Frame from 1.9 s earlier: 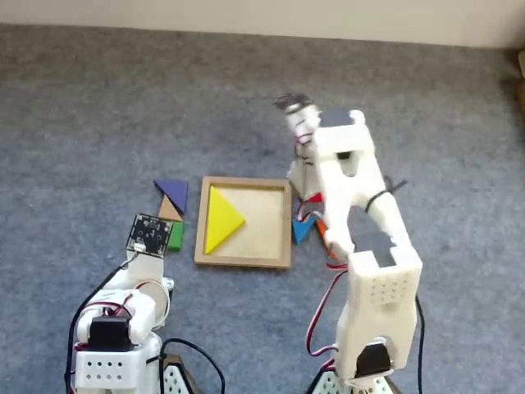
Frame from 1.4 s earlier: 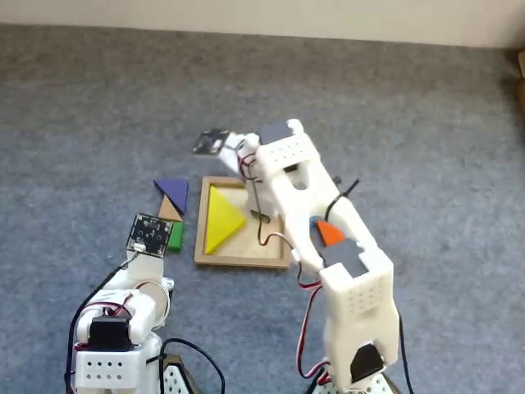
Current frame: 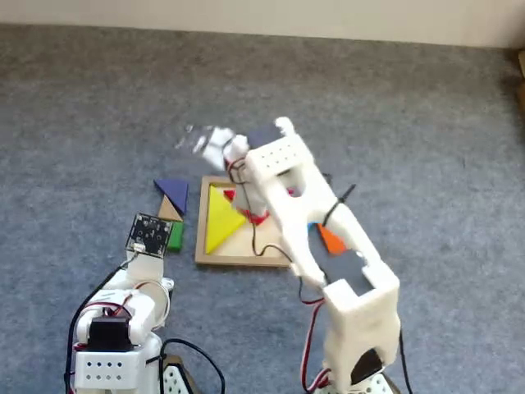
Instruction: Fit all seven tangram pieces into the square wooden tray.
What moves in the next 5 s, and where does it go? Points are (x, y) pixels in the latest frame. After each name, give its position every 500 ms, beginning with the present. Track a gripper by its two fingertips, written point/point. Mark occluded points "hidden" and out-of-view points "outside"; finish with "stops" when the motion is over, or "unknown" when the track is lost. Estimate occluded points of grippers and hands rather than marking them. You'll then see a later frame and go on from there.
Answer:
red large triangle: (257, 203) (254, 202) (249, 198) (245, 196) stops
right gripper: (251, 217)/(267, 188) (262, 200)/(275, 186) (257, 204)/(269, 194) (248, 203)/(260, 193) (260, 205)/(271, 197) (295, 207)/(307, 201) (316, 217)/(327, 213) (313, 230)/(324, 227) (306, 230)/(319, 230) (299, 230)/(316, 237) (301, 223)/(326, 234)

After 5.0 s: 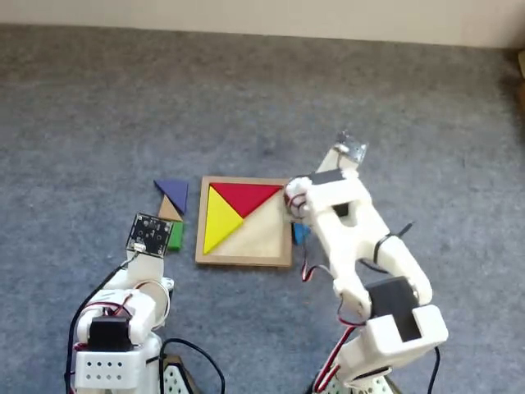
orange parallelogram: hidden (345, 254) (345, 253) (337, 248) (337, 235) (296, 222) (257, 234) hidden hidden (244, 244) (235, 245)
right gripper: (301, 223)/(326, 234) (315, 225)/(349, 232) (322, 235)/(356, 238) (326, 239)/(352, 240) (325, 227)/(350, 227) (284, 225)/(303, 213) (251, 243)/(261, 223) (241, 252)/(249, 232) (245, 251)/(255, 232) (249, 251)/(259, 235) (243, 259)/(251, 245)

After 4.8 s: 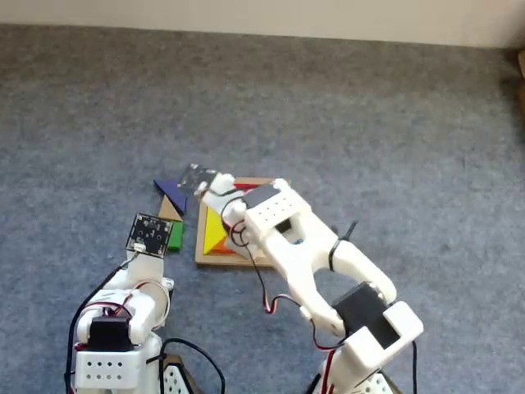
light blue small triangle: (303, 230) (303, 230) hidden (303, 230) (303, 230) (303, 230) (303, 243) (304, 249) (304, 258) (304, 263) (304, 263)
right gripper: (244, 254)/(253, 240) (240, 267)/(248, 254) (248, 248)/(258, 235) (283, 221)/(299, 216) (292, 212)/(317, 210) (299, 218)/(331, 217) (314, 235)/(343, 227) (323, 239)/(349, 229) (325, 257)/(352, 244) (327, 283)/(354, 265) (314, 281)/(338, 262)

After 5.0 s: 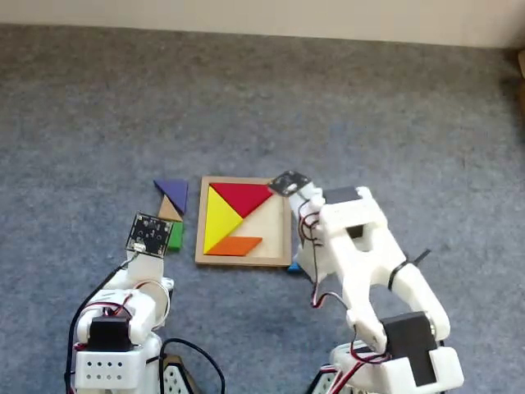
left gripper: (147, 277)/(153, 277) (147, 277)/(153, 277) (147, 277)/(153, 277) (147, 277)/(153, 277) (146, 277)/(152, 277) (141, 277)/(148, 277) (137, 277)/(143, 277) (133, 277)/(139, 277) (133, 277)/(139, 277) (126, 277)/(132, 277) (124, 277)/(131, 277)
right gripper: (314, 281)/(338, 262) (304, 282)/(326, 261) (302, 279)/(322, 258) (301, 277)/(319, 255) (299, 276)/(315, 253) (296, 284)/(310, 260) (293, 291)/(304, 266) (291, 297)/(300, 272) (291, 293)/(301, 270) (298, 293)/(308, 272) (298, 295)/(308, 273)

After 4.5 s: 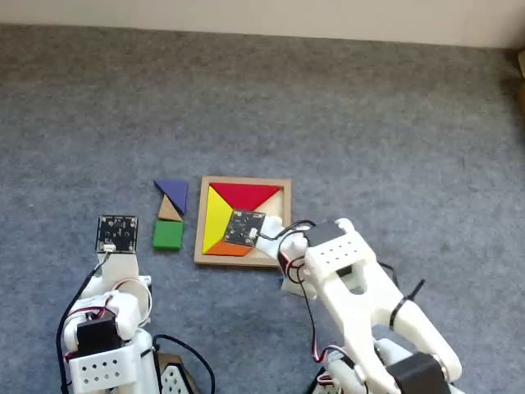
right gripper: (298, 293)/(308, 272) (298, 295)/(308, 273) (298, 297)/(308, 274) (298, 297)/(308, 274) (293, 297)/(302, 273) (284, 301)/(293, 273) (278, 302)/(287, 271) (276, 305)/(283, 271) (274, 309)/(280, 273) (273, 312)/(278, 275) (272, 317)/(275, 284)

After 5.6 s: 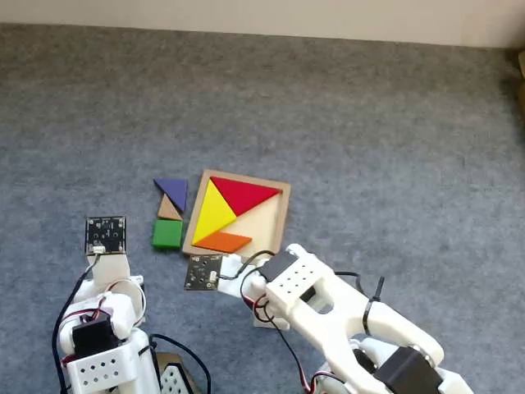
right gripper: (271, 317)/(273, 294) (274, 313)/(277, 292) (253, 280)/(262, 263) (232, 248)/(245, 235) (227, 242)/(240, 230) (227, 237)/(241, 226) (228, 233)/(241, 223) (229, 238)/(242, 228) (229, 242)/(240, 233) (229, 245)/(241, 236) (235, 250)/(246, 241)

